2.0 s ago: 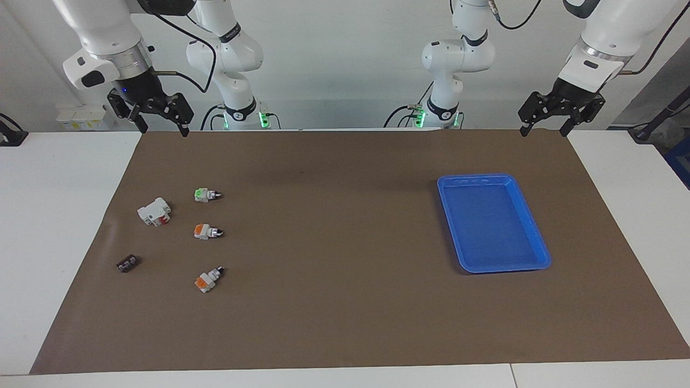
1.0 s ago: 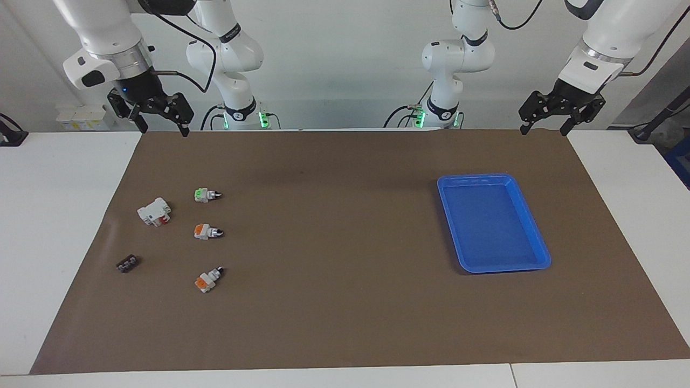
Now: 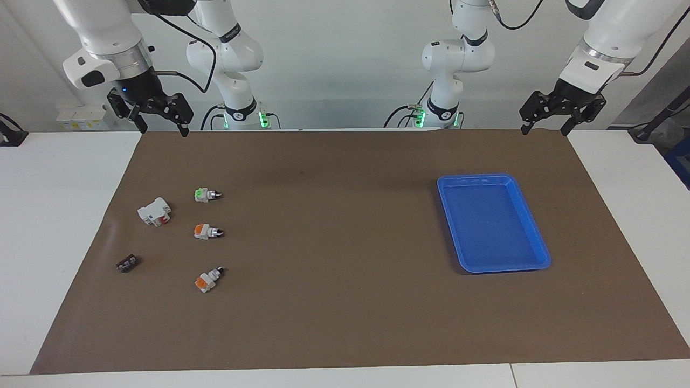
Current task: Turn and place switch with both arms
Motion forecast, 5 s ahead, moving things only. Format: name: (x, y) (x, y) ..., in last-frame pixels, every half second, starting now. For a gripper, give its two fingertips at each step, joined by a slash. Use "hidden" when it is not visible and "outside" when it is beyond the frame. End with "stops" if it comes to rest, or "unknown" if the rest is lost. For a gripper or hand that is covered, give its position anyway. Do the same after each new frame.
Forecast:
green and white selector switch: (207, 195) (207, 195) (207, 195) (207, 195) (207, 195) (207, 195) (208, 195) (208, 196) (206, 199) (213, 190) (266, 178)
robot's right gripper: (146, 131)/(184, 134) (145, 131)/(184, 134) (145, 129)/(183, 133) (152, 149)/(189, 151) (176, 176)/(209, 165) (190, 194)/(205, 171) (198, 210)/(206, 188) (200, 213)/(206, 191) (201, 208)/(204, 198) (206, 200)/(207, 190) (262, 188)/(264, 177)

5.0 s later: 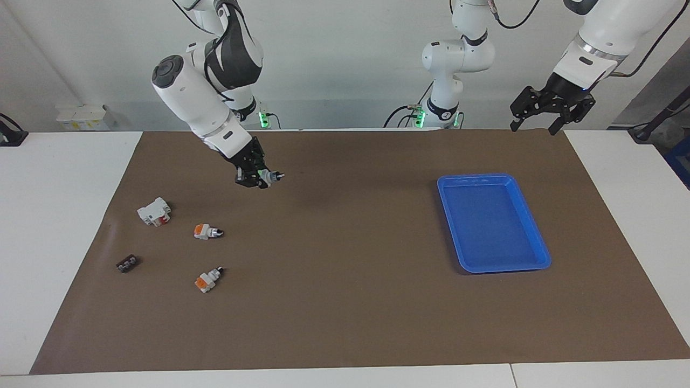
green and white selector switch: (270, 177) (305, 172) (349, 158) (383, 143) (397, 136) stops
robot's left gripper: (515, 129)/(551, 133) (493, 126)/(526, 132) (475, 127)/(507, 133) (436, 123)/(461, 135) (425, 118)/(444, 137) (419, 127)/(430, 144) (412, 126)/(420, 139) (405, 126)/(411, 135) (404, 128)/(409, 137) stops
robot's right gripper: (266, 187)/(268, 176) (301, 184)/(305, 171) (344, 170)/(348, 156) (388, 152)/(390, 139) stops

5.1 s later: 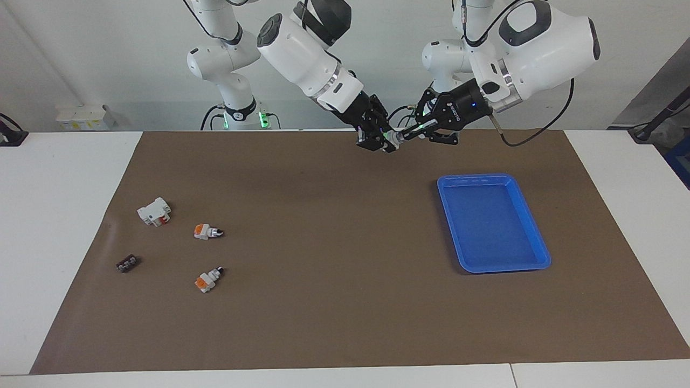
green and white selector switch: (397, 137) (397, 136) (398, 132) (398, 129) (397, 129) (393, 129) (392, 129) (389, 120) (394, 125) (401, 132) (431, 148)
robot's left gripper: (405, 133)/(407, 137) (405, 132)/(408, 136) (407, 129)/(409, 131) (408, 128)/(410, 128) (408, 127)/(409, 126) (405, 128)/(406, 126) (405, 128)/(405, 126) (398, 118)/(399, 116) (395, 112)/(396, 110) (412, 124)/(414, 122) (443, 141)/(445, 140)
robot's right gripper: (393, 150)/(395, 138) (394, 149)/(395, 137) (394, 145)/(396, 133) (395, 143)/(396, 131) (394, 143)/(396, 130) (391, 143)/(393, 130) (391, 143)/(393, 130) (391, 146)/(394, 128) (384, 154)/(390, 124) (351, 153)/(362, 121) (306, 171)/(327, 140)

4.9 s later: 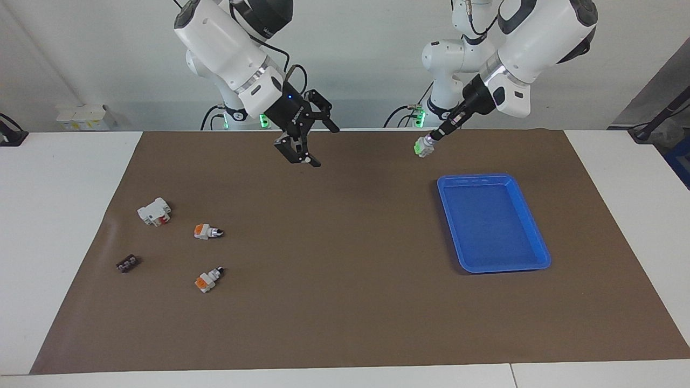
green and white selector switch: (426, 144) (450, 158) (464, 173) (464, 190) (461, 196) stops
robot's left gripper: (435, 137)/(437, 135) (459, 152)/(462, 151) (472, 168)/(475, 166) (470, 185)/(472, 183) (468, 191)/(471, 189) (466, 193)/(481, 187) (485, 173)/(517, 173) (510, 157)/(547, 159) (515, 159)/(554, 160) (511, 146)/(551, 149) (509, 127)/(549, 130)
robot's right gripper: (319, 165)/(337, 133) (238, 193)/(273, 169) (165, 191)/(207, 185) (125, 138)/(164, 139) (124, 136)/(161, 139) (133, 133)/(171, 137) (131, 133)/(169, 137) (135, 130)/(174, 134) stops

